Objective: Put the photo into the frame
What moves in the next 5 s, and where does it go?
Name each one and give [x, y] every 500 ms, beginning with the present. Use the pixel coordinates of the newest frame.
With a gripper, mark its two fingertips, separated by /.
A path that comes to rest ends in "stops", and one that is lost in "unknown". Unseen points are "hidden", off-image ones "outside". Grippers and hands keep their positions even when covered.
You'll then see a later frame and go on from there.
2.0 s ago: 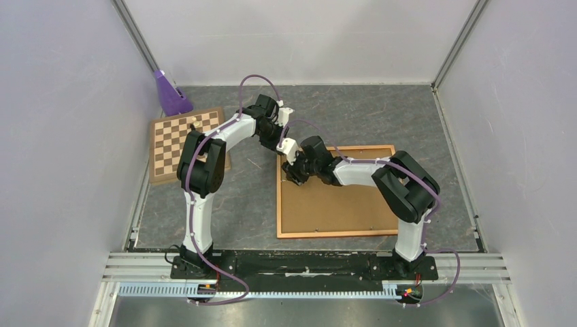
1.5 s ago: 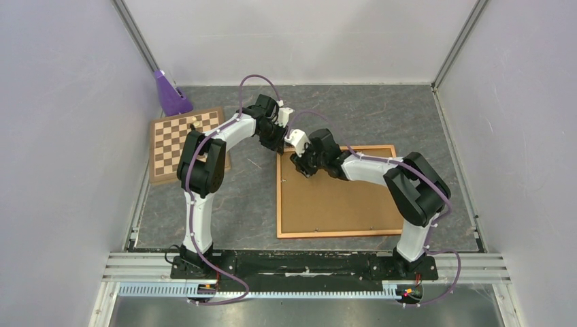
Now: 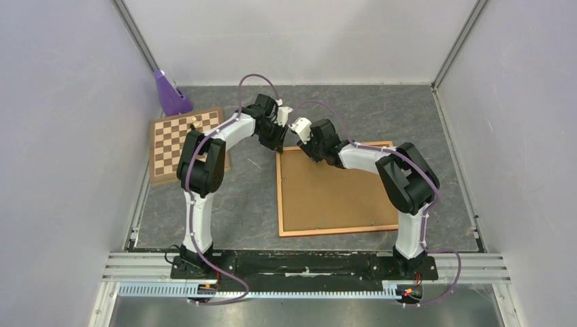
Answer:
robot's left gripper: [278, 151]/[282, 153] [278, 150]/[282, 152] [278, 151]/[282, 152] [278, 150]/[282, 152] [277, 150]/[281, 152] [268, 152]/[272, 153] [263, 153]/[267, 154] [262, 153]/[266, 154] [260, 153]/[266, 155] [259, 146]/[268, 148] [288, 153]/[295, 160]
robot's right gripper: [311, 153]/[315, 147] [311, 151]/[316, 146] [313, 147]/[319, 141] [316, 144]/[322, 139] [340, 130]/[354, 122] [378, 161]/[397, 154] [385, 171]/[397, 168] [387, 174]/[397, 170] [390, 174]/[399, 170] [388, 192]/[396, 188] [389, 193]/[396, 189]

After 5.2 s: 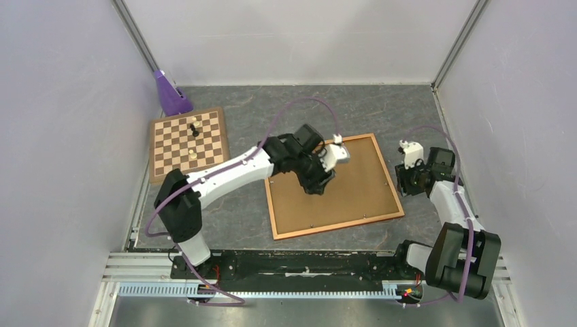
wooden picture frame with photo: [331, 185] [331, 185] [331, 185] [331, 185] [331, 185] [329, 175] [326, 154] [326, 151] stops
robot's left gripper: [317, 182]/[322, 192] [330, 214]/[333, 229] [337, 226]/[339, 236] [336, 224]/[338, 233] [336, 228]/[336, 228] [337, 219]/[337, 219] [344, 186]/[344, 186] [349, 179]/[349, 179] stops
robot's right gripper: [397, 188]/[407, 185] [411, 188]/[426, 187] [411, 189]/[425, 188] [411, 189]/[426, 188] [411, 189]/[426, 188] [405, 182]/[424, 181] [404, 168]/[421, 170] [386, 164]/[397, 170] [384, 157]/[391, 163] [383, 157]/[390, 164] [380, 157]/[384, 163]

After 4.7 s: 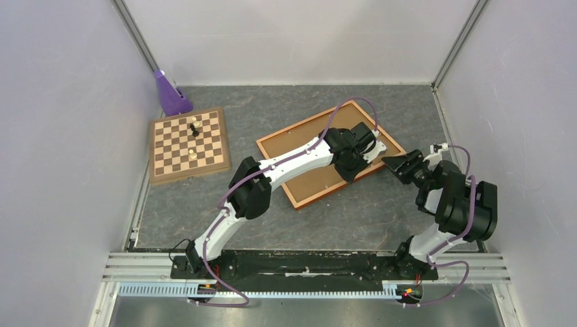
wooden picture frame with photo: [327, 150] [327, 150] [329, 148] [330, 146] [334, 138] [337, 126] [341, 108] [334, 103] [330, 114] [326, 125] [321, 133]
robot's left gripper: [350, 181]/[350, 181] [351, 182]/[351, 182] [351, 181]/[351, 181] [348, 179]/[354, 185] [342, 163]/[350, 172] [337, 140]/[347, 153] [324, 110]/[344, 131] [312, 80]/[334, 103] [310, 67]/[324, 100] [302, 83]/[308, 119] [303, 89]/[306, 124]
robot's right gripper: [383, 158]/[388, 165] [379, 157]/[383, 162] [379, 156]/[381, 159] [384, 148]/[385, 151] [387, 145]/[388, 147] [392, 123]/[394, 125] [388, 103]/[392, 103] [378, 99]/[382, 96] [368, 114]/[372, 109] [365, 127]/[368, 121] [363, 139]/[366, 132]

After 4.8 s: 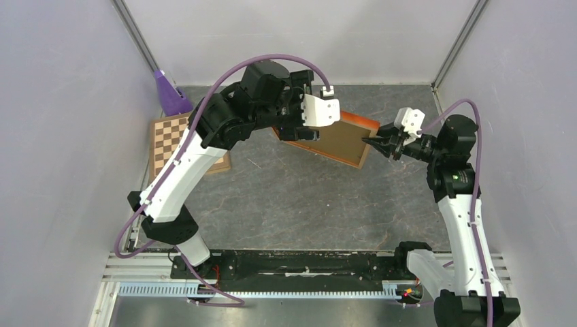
wooden picture frame with photo: [322, 131] [320, 136] [319, 139] [318, 140] [317, 141] [313, 141] [307, 146] [309, 155] [312, 159] [314, 161] [315, 165]
robot's left gripper: [302, 87]/[306, 123] [303, 108]/[303, 137] [303, 120]/[302, 133] [302, 131]/[301, 137] [303, 134]/[303, 140] [300, 148]/[300, 153] [298, 171]/[298, 177] [303, 183]/[303, 188] [307, 193]/[307, 197] [311, 197]/[310, 201] [311, 203]/[310, 207]
robot's right gripper: [364, 137]/[366, 130] [363, 142]/[366, 136] [363, 147]/[365, 140] [363, 148]/[365, 141] [366, 162]/[379, 142] [386, 169]/[405, 155] [396, 165]/[416, 160] [377, 157]/[392, 159] [359, 159]/[368, 164] [351, 162]/[355, 168] [350, 167]/[352, 170]

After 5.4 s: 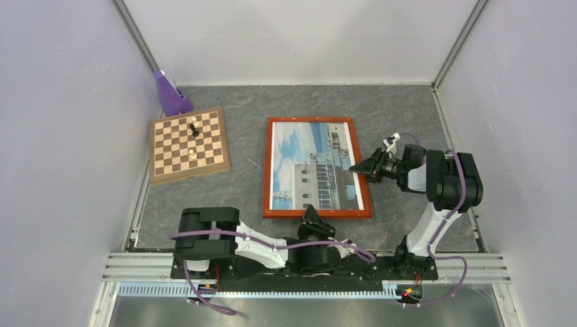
wooden picture frame with photo: [315, 167] [319, 165] [326, 159] [333, 154] [334, 157] [333, 166] [329, 175] [328, 175] [328, 175] [327, 175] [314, 174]
robot's left gripper: [311, 206]/[310, 210] [310, 211]/[305, 221] [304, 208]/[298, 223] [287, 209]/[279, 225] [278, 200]/[276, 219] [277, 148]/[287, 169] [274, 135]/[288, 153] [274, 137]/[288, 155] [258, 141]/[275, 154] [252, 148]/[269, 160] [238, 144]/[257, 154]
robot's right gripper: [350, 168]/[352, 172] [356, 160]/[357, 163] [362, 153]/[362, 155] [370, 148]/[371, 150] [371, 152]/[372, 154] [367, 175]/[370, 177] [364, 182]/[373, 182] [370, 182]/[384, 179] [380, 191]/[392, 179] [380, 208]/[386, 192] [356, 219]/[356, 201]

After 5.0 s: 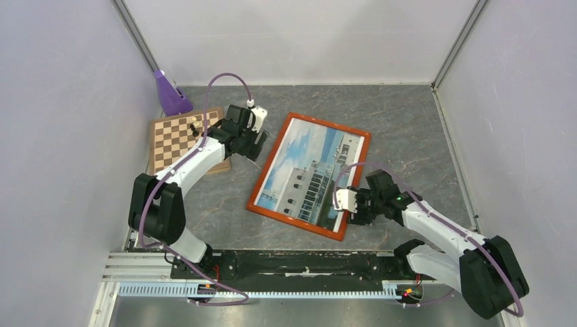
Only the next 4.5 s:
wooden picture frame with photo: [313, 174] [298, 169] [298, 169] [298, 169] [298, 169] [298, 169] [299, 168] [307, 163] [315, 159] [324, 163]
robot's left gripper: [238, 143]/[257, 153] [236, 140]/[255, 149] [250, 139]/[269, 146] [247, 145]/[266, 150] stops
robot's right gripper: [352, 220]/[352, 202] [335, 213]/[336, 195] [353, 157]/[365, 143] [344, 132]/[354, 124] [342, 129]/[352, 121] [343, 131]/[351, 123] [345, 136]/[352, 129] [349, 134]/[352, 130] [367, 139]/[371, 136] [389, 167]/[393, 166]

